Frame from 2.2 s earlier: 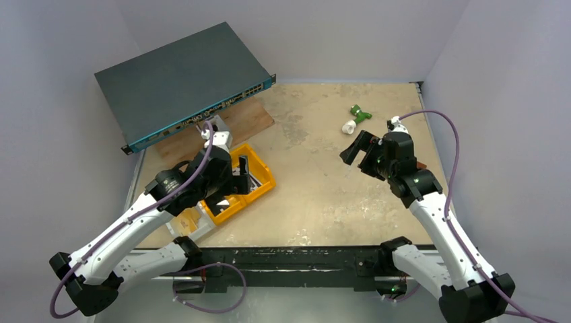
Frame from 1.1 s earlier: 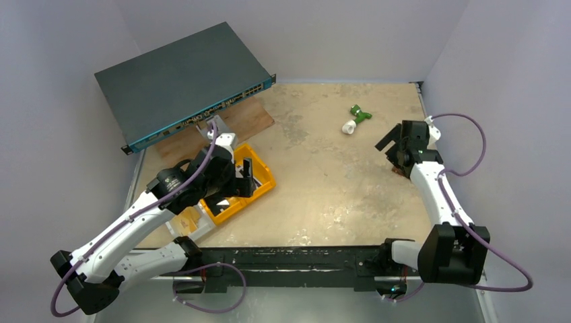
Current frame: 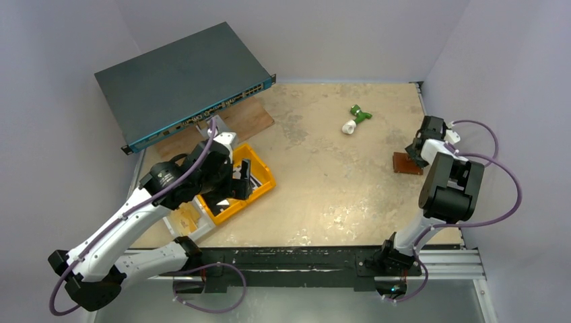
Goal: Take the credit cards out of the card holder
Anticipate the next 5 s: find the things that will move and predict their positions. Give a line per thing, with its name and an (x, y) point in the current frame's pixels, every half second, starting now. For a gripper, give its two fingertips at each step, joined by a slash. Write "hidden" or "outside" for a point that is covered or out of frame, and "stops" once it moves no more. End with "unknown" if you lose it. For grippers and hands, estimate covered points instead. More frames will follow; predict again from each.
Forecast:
brown leather card holder: (408, 163) (395, 162) (358, 171) (335, 182) (324, 189) (324, 189) (324, 190) (313, 202) (294, 223) stops
robot's left gripper: (224, 187)/(251, 190) (226, 188)/(253, 190) (228, 191)/(255, 192) (229, 196)/(255, 196) (228, 198)/(255, 197) (230, 198)/(256, 196) (231, 199)/(257, 198) (245, 207)/(269, 205) (271, 215)/(288, 212) (284, 223)/(286, 223) (286, 223)/(286, 223)
robot's right gripper: (413, 156)/(418, 163) (403, 153)/(408, 160) (360, 162)/(367, 167) (312, 195)/(321, 198) (325, 178)/(330, 178) (326, 181)/(332, 181) (327, 183)/(329, 183) (314, 195)/(314, 195) (295, 214)/(295, 214) (292, 216)/(292, 216) (298, 217)/(298, 217)

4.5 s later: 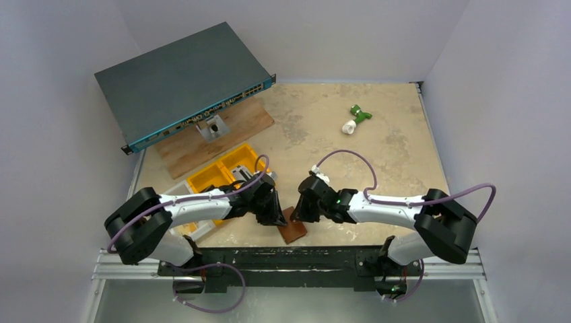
brown leather card holder: (291, 225) (291, 226) (291, 227) (291, 227) (291, 227) (294, 222) (298, 218) (300, 216) (296, 219) stops
robot's left gripper: (285, 224)/(286, 223) (286, 223)/(286, 223) (286, 223)/(286, 223) (286, 223)/(286, 223) (286, 223)/(286, 223) (285, 223)/(285, 223) (276, 222)/(278, 222) (261, 212)/(272, 211) (263, 217)/(274, 216) (271, 219)/(281, 219) (286, 214)/(295, 214)
robot's right gripper: (292, 217)/(292, 217) (299, 216)/(299, 216) (291, 213)/(297, 214) (290, 219)/(293, 219) (291, 218)/(291, 218) (300, 215)/(300, 215) (307, 208)/(307, 208) (294, 202)/(294, 202) (317, 192)/(317, 192) (331, 222)/(331, 222) (311, 206)/(314, 206)

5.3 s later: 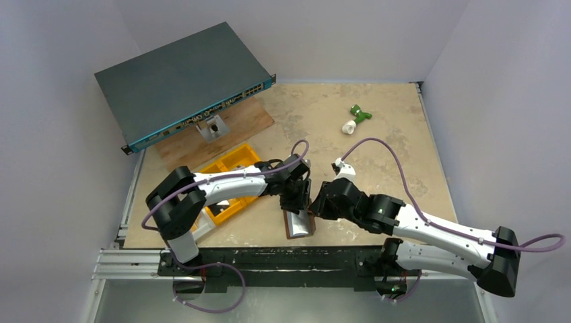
robot's left gripper: (301, 213)/(309, 213) (304, 216)/(312, 216) (304, 215)/(312, 216) (305, 216)/(313, 216) (295, 219)/(303, 219) (280, 219)/(290, 220) (273, 221)/(285, 221) (285, 221)/(291, 221) (299, 215)/(309, 215) (306, 219)/(321, 218) (307, 217)/(326, 217)
robot's right gripper: (310, 207)/(313, 207) (310, 209)/(311, 209) (315, 214)/(315, 214) (313, 219)/(313, 219) (319, 229)/(319, 229) (304, 225)/(304, 225) (304, 225)/(304, 225) (307, 227)/(307, 227) (312, 221)/(312, 221) (317, 218)/(318, 218) (314, 226)/(314, 226)

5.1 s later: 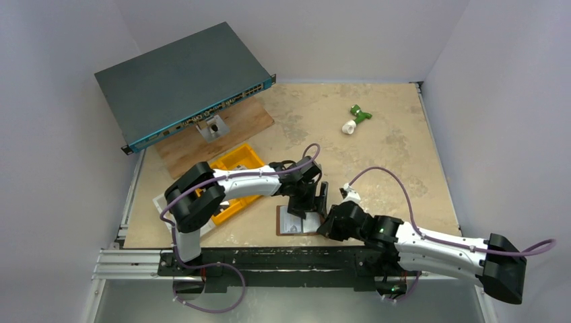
robot's left gripper: (307, 218)/(326, 217) (299, 208)/(318, 207) (281, 217)/(287, 216) (285, 217)/(287, 217) (284, 224)/(284, 224) (281, 229)/(281, 229) stops
robot's right gripper: (317, 230)/(317, 230) (318, 230)/(318, 230) (303, 220)/(306, 221) (299, 219)/(303, 220) (293, 227)/(296, 227) (294, 232)/(297, 234) (295, 229)/(298, 230) (297, 231)/(298, 231) (297, 231)/(297, 232) (298, 222)/(299, 223) (303, 221)/(306, 223)

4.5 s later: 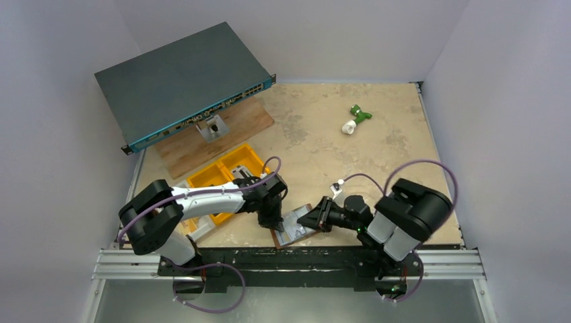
silver credit card: (303, 221) (304, 222) (304, 222) (304, 222) (306, 221) (305, 218) (303, 209) (300, 202) (297, 197) (294, 195) (269, 189)
robot's left gripper: (282, 230)/(282, 230) (282, 230)/(282, 230) (283, 230)/(283, 230) (284, 230)/(284, 230) (284, 230)/(284, 230) (283, 229)/(283, 229) (270, 219)/(284, 219) (280, 206)/(294, 200) (291, 202)/(300, 195) (299, 195)/(299, 195) (275, 190)/(275, 190)
robot's right gripper: (298, 221)/(299, 222) (303, 221)/(307, 223) (301, 221)/(305, 223) (303, 224)/(303, 224) (310, 220)/(310, 220) (312, 217)/(312, 217) (311, 209)/(311, 209) (306, 198)/(306, 198) (303, 194)/(303, 194) (304, 195)/(305, 196) (304, 182)/(319, 190)

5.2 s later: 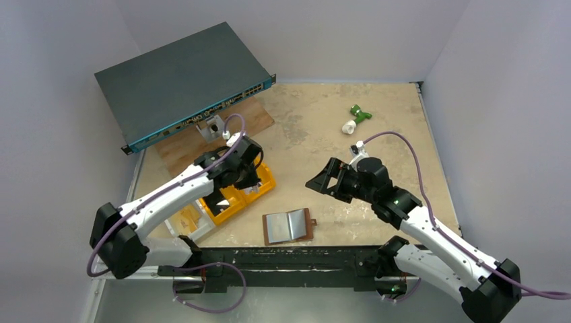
robot's left gripper: (256, 182)/(256, 182) (242, 178)/(242, 178) (239, 180)/(250, 177) (241, 182)/(256, 179) (241, 214)/(255, 211) (243, 217)/(257, 214) (252, 217)/(262, 214) (267, 224)/(269, 224) (272, 224)/(272, 224) (278, 221)/(279, 221) (291, 224)/(292, 223)
robot's right gripper: (307, 183)/(324, 190) (310, 187)/(327, 192) (311, 189)/(330, 192) (292, 203)/(313, 202) (279, 223)/(297, 220) (274, 226)/(289, 223) (278, 226)/(280, 226) (280, 228)/(282, 228) (278, 226)/(284, 225) (282, 219)/(290, 218) (289, 216)/(297, 215)

